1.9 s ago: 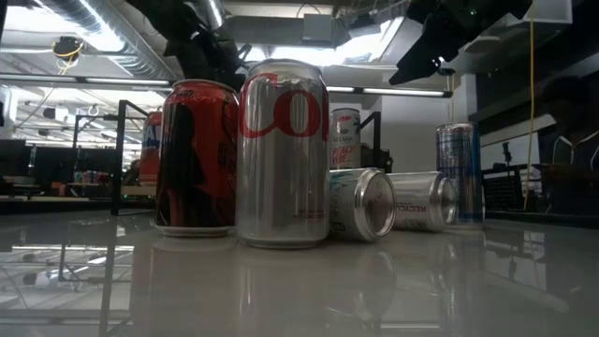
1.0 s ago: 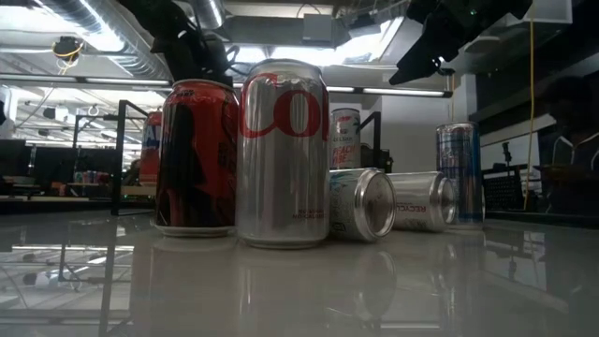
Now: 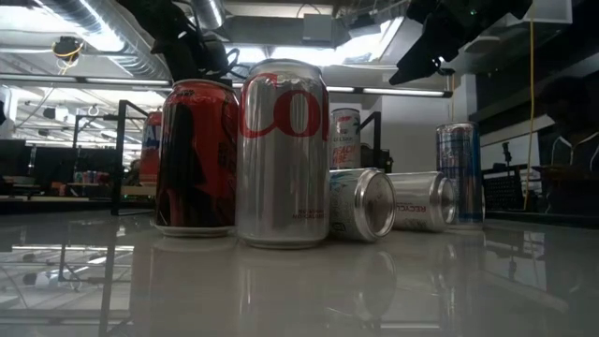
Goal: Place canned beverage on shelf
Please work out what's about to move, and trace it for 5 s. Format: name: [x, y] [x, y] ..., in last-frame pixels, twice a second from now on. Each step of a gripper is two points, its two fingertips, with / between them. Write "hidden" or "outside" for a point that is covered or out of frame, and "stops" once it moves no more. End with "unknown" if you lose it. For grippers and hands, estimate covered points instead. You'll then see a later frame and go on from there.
robot's left gripper: [210, 143]/[214, 143] [210, 144]/[213, 143] [208, 144]/[213, 144] [211, 143]/[215, 142] [221, 130]/[226, 128] [240, 104]/[247, 100] [257, 96]/[261, 90] [266, 91]/[268, 84] stops
robot's right gripper: [396, 67]/[390, 83] [396, 67]/[390, 83] [396, 67]/[390, 83] [396, 67]/[390, 83] [396, 67]/[390, 83] [392, 82]/[398, 91] [419, 109]/[432, 118] [428, 144]/[442, 157] [429, 163]/[440, 176] [440, 181]/[448, 196] [439, 186]/[447, 203]

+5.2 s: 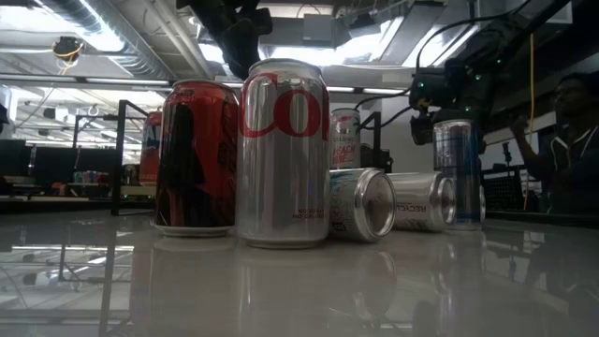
red Fanta can: [457, 202] [457, 202] [456, 202] [454, 202] [449, 187] [438, 148] [428, 110] [408, 65] [380, 44] [357, 42] [350, 42]
robot's left gripper: [267, 91]/[269, 83] [267, 91]/[269, 83] [267, 91]/[269, 83] [271, 88]/[274, 81] [271, 88]/[274, 81] [271, 88]/[274, 80] [291, 69]/[296, 61] [312, 44]/[320, 24] [322, 30]/outside [331, 14]/outside [326, 19]/outside
robot's right gripper: [437, 188]/[445, 203] [442, 191]/[455, 205] [444, 201]/[457, 204] [447, 209]/[461, 210] [446, 212]/[457, 213] [439, 186]/[450, 190] [433, 131]/[446, 141] [408, 71]/[411, 90] [385, 50]/[380, 74] [363, 60]/[357, 80] [355, 59]/[350, 77]

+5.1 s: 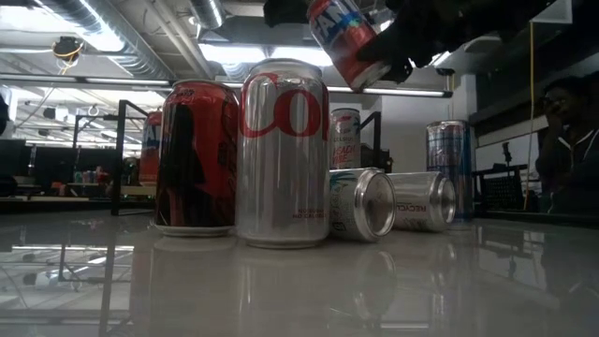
red Fanta can: [348, 42] [345, 34] [349, 43] [354, 36] [358, 31] [363, 27] [330, 40] [292, 56] hidden hidden hidden
robot's left gripper: [325, 21]/outside [334, 42]/[343, 6] [337, 46]/[346, 9] [344, 37]/outside [347, 29]/outside [348, 25]/outside [344, 31]/outside [300, 59]/[300, 34] [248, 104]/[248, 94] [219, 127]/[219, 120] [209, 146]/[208, 141]
robot's right gripper: [354, 56]/[349, 74] [349, 45]/[344, 64] [356, 62]/[350, 80] [368, 47]/[353, 73] [375, 35]/[356, 68] [376, 34]/[356, 68] [375, 30]/[353, 69] [371, 44]/[361, 64] [366, 30]/[358, 49] stops

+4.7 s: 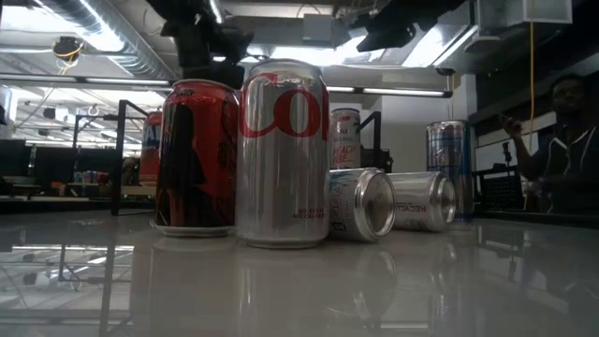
robot's left gripper: [215, 138]/[215, 133] [208, 147]/[208, 142] [207, 148]/[206, 142] [206, 139]/[206, 134] [208, 127]/[207, 121] [215, 90]/[220, 78] [223, 109]/[225, 97] [211, 126]/[215, 123] [217, 124]/[220, 115] [235, 113]/[235, 101] [239, 105]/[234, 86]

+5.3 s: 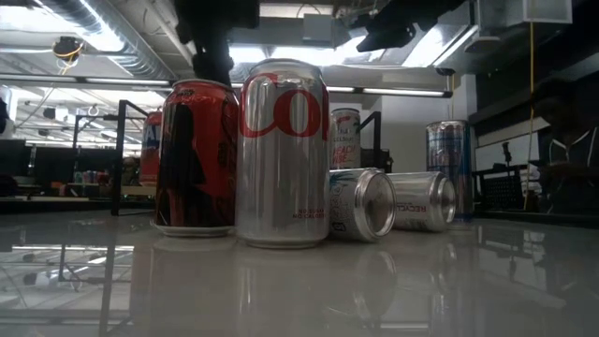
robot's left gripper: [231, 100]/[229, 68] [223, 75]/[236, 20] [205, 78]/[241, 26] [199, 125]/[239, 92] [198, 139]/[233, 115] [214, 135]/[226, 122] [226, 135]/[205, 111] [225, 126]/[168, 102] [232, 129]/[166, 106] stops

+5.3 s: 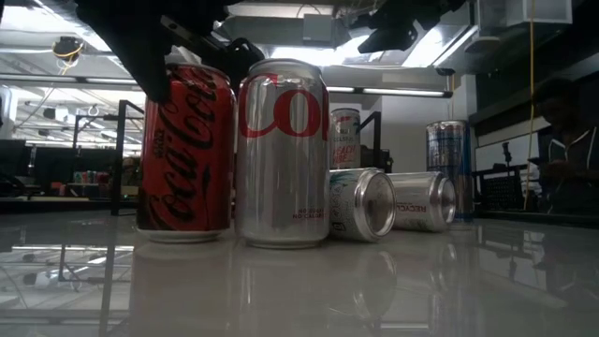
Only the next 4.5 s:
red and black Coca-Cola can: [186, 154] [188, 154] [188, 154] [188, 154] [188, 154] [188, 154] [188, 154] [188, 154] [190, 149] [201, 128]
robot's left gripper: [228, 129]/[162, 104] [236, 105]/[176, 82] [228, 98]/[193, 59] [219, 95]/[222, 50] [217, 92]/[217, 52] [216, 91]/[215, 52] [209, 123]/[206, 99] [208, 135]/[204, 115] [208, 134]/[204, 117] [221, 114]/[210, 90]

